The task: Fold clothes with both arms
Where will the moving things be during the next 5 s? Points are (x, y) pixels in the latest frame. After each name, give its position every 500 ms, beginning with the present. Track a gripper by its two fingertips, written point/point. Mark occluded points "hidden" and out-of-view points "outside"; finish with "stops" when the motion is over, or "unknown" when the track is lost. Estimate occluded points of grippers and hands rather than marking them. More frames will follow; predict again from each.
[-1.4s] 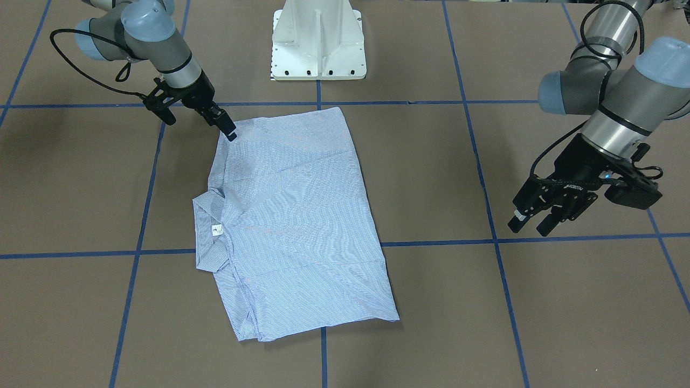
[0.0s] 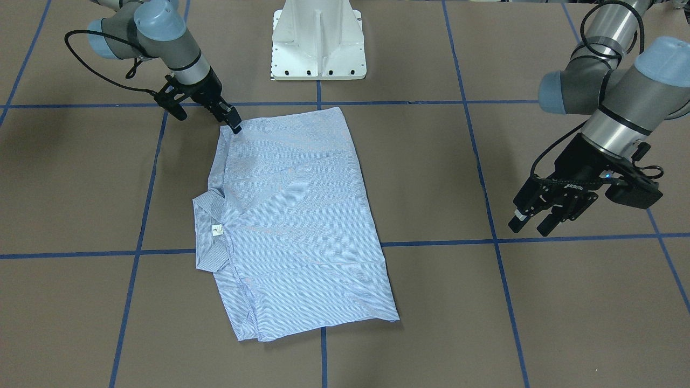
robot's left gripper: (540, 234)/(513, 230) (540, 234)/(513, 230) (541, 233)/(514, 229) (542, 232)/(515, 229) (543, 232)/(516, 229) (542, 232)/(516, 228) (542, 232)/(516, 228) (544, 230)/(518, 226) (545, 228)/(518, 224) (541, 224)/(515, 220) (480, 204)/(457, 202)
robot's right gripper: (238, 132)/(224, 122) (236, 129)/(229, 124) (231, 129)/(231, 129) (231, 139)/(220, 131) (233, 140)/(218, 128) (235, 137)/(219, 125) (235, 136)/(220, 125) (236, 135)/(224, 126) (233, 132)/(233, 131) (234, 129)/(233, 129) (235, 117)/(235, 117)

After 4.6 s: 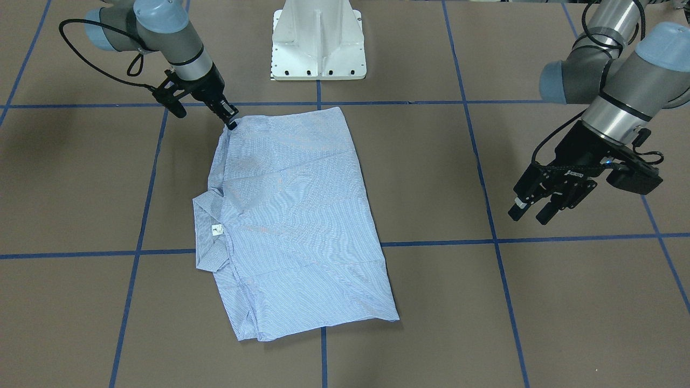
light blue striped shirt: (294, 225) (291, 217) (288, 210) stops
robot's left gripper: (538, 223)/(512, 219) (467, 198)/(445, 197) (395, 151)/(376, 152) (370, 103)/(350, 105) (362, 90)/(337, 91) (356, 87)/(330, 89) (352, 93)/(329, 95) (348, 98)/(329, 101) (345, 99)/(330, 101) (343, 99)/(331, 101) (337, 100)/(337, 100)
robot's right gripper: (234, 128)/(233, 128) (235, 116)/(235, 115) (238, 106)/(237, 106) (240, 103)/(239, 103) (239, 104)/(239, 104) stops

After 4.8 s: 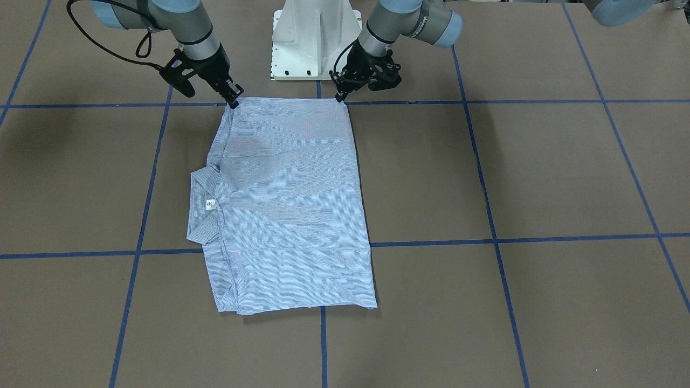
light blue striped shirt: (287, 207) (287, 207) (288, 206) (290, 206) (289, 218) (290, 230) (293, 238) (295, 244) stops
robot's left gripper: (339, 100)/(336, 101) (336, 96)/(336, 96) (335, 68)/(335, 68) (349, 99)/(349, 99) (358, 149)/(358, 149) (368, 187)/(368, 187) (378, 223)/(378, 223) (381, 251)/(381, 251) (380, 265)/(380, 265) (382, 271)/(381, 271) (411, 266)/(389, 275)
robot's right gripper: (235, 107)/(234, 107) (235, 106)/(234, 105) (232, 90)/(232, 90) (235, 116)/(234, 115) (226, 165)/(225, 164) (229, 209)/(228, 208) (232, 252)/(231, 251) (228, 276)/(227, 276) (231, 285)/(230, 284) (232, 286)/(231, 285) (223, 309)/(194, 287)

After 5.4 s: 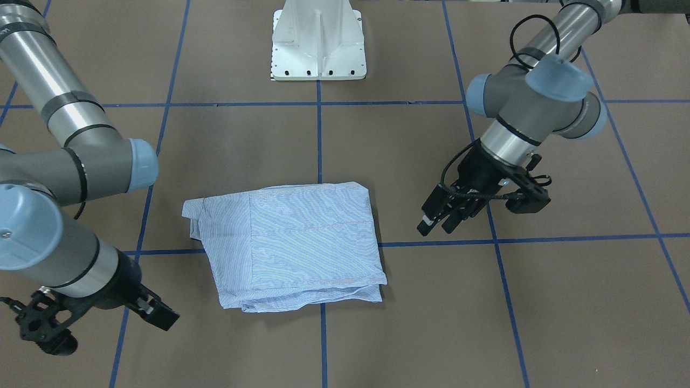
robot's left gripper: (444, 232)/(421, 234) (522, 181)/(492, 171) (608, 164)/(565, 149) (655, 149)/(610, 134) (676, 147)/(631, 134) (669, 149)/(630, 136) (668, 150)/(630, 136) (669, 154)/(629, 139) (670, 152)/(630, 137) stops
robot's right gripper: (176, 319)/(143, 291) (61, 299)/(24, 281) outside outside outside outside outside outside outside stops

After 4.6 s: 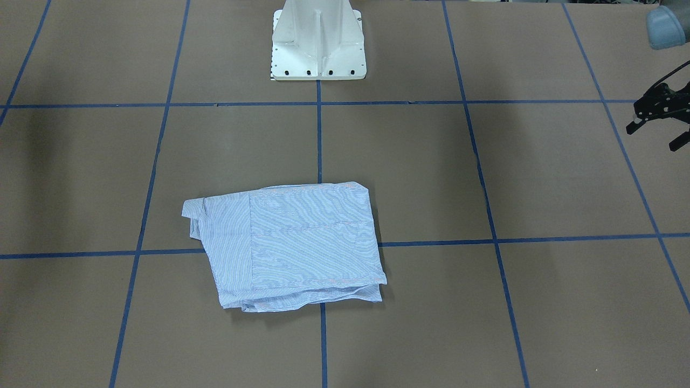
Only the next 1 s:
robot's left gripper: (669, 149)/(629, 133) (673, 150)/(633, 134) outside/(659, 139)

